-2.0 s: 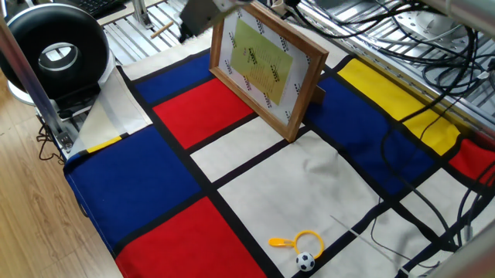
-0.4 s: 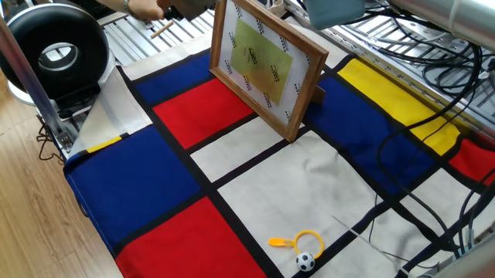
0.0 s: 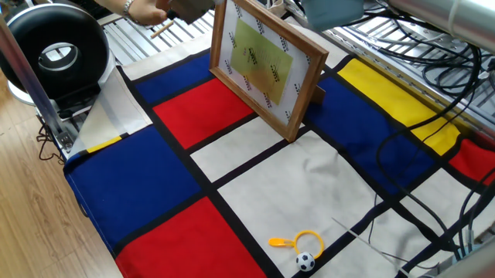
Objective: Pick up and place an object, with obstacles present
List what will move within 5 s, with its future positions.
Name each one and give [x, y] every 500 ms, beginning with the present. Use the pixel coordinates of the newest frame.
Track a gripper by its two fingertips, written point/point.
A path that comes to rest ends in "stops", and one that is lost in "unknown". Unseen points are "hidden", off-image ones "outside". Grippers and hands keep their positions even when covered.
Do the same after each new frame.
robot gripper: [169, 19]/[173, 13] [173, 20]/[177, 15] [188, 31]/[192, 25] [225, 46]/[227, 39] [262, 54]/[260, 46] [267, 58]/[266, 49] [282, 55]/[280, 46] [311, 45]/[308, 37] [331, 30]/[329, 22] [334, 22]/[331, 14] [330, 18]/[328, 11]

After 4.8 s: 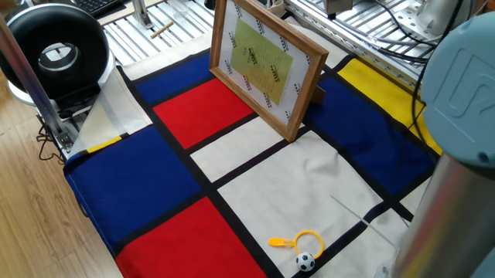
robot gripper: [332, 19]/[329, 12] [329, 18]/[327, 10] [327, 17]/[325, 9] [325, 15]/[322, 8] [317, 15]/[314, 8] [311, 26]/[308, 20] [314, 34]/[311, 28] [318, 37]/[315, 31] [313, 37]/[310, 32] [309, 41]/[301, 34] [316, 56]/[292, 39]

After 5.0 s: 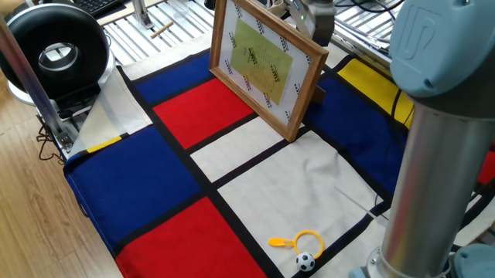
robot gripper: [316, 56]/[292, 39] [321, 61]/[296, 45] [323, 64]/[298, 48] [325, 68]/[299, 52] [326, 69]/[301, 53] [326, 69]/[301, 53] [324, 70]/[298, 54] [319, 74]/[295, 58] [316, 77]/[292, 61] [313, 79]/[290, 63] [312, 80]/[289, 64]

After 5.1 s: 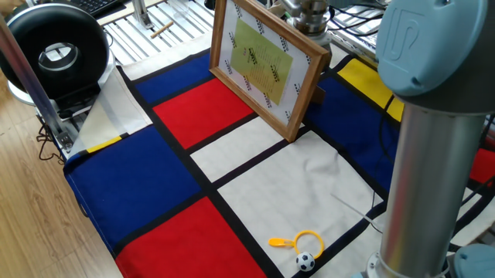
robot gripper: [312, 80]/[288, 64] [312, 81]/[288, 65] [309, 79]/[293, 67] [310, 75]/[294, 64] [311, 71]/[295, 60] [312, 67]/[296, 56] [314, 61]/[298, 50] [316, 53]/[301, 42] [319, 44]/[304, 32] [315, 41]/[301, 30] [312, 40]/[298, 28]

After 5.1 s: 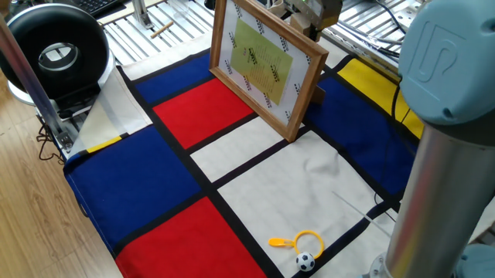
small brown box: [306, 30] [300, 33] [301, 33] [306, 19] [310, 5] [307, 1] [299, 2] [289, 3] [282, 6] [272, 10] [263, 14]
robot gripper: [312, 39]/[298, 28] [306, 41]/[292, 29] [308, 40]/[294, 29] [314, 27]/[299, 16] [319, 12]/[303, 2] [316, 4]/[300, 0] [309, 6]/[291, 0] [300, 8]/[280, 0] [292, 11]/[273, 2] [280, 19]/[265, 7] [269, 26]/[258, 11]

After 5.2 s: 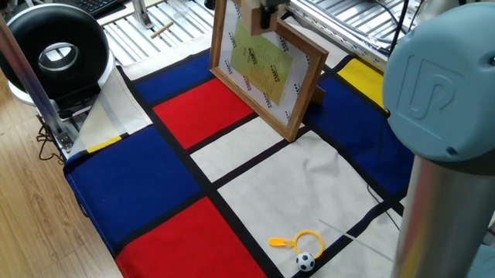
small brown box: [259, 16] [245, 34] [231, 52] [220, 66] [223, 65] [225, 64] [225, 62] [223, 61] [218, 63] stops
robot gripper: [265, 29]/[254, 13] [248, 47]/[243, 30] [231, 66]/[231, 47] [218, 80]/[222, 61] [221, 79]/[224, 60] [223, 78]/[226, 58] [223, 77]/[225, 57] [221, 76]/[224, 57] [213, 76]/[221, 58] stops

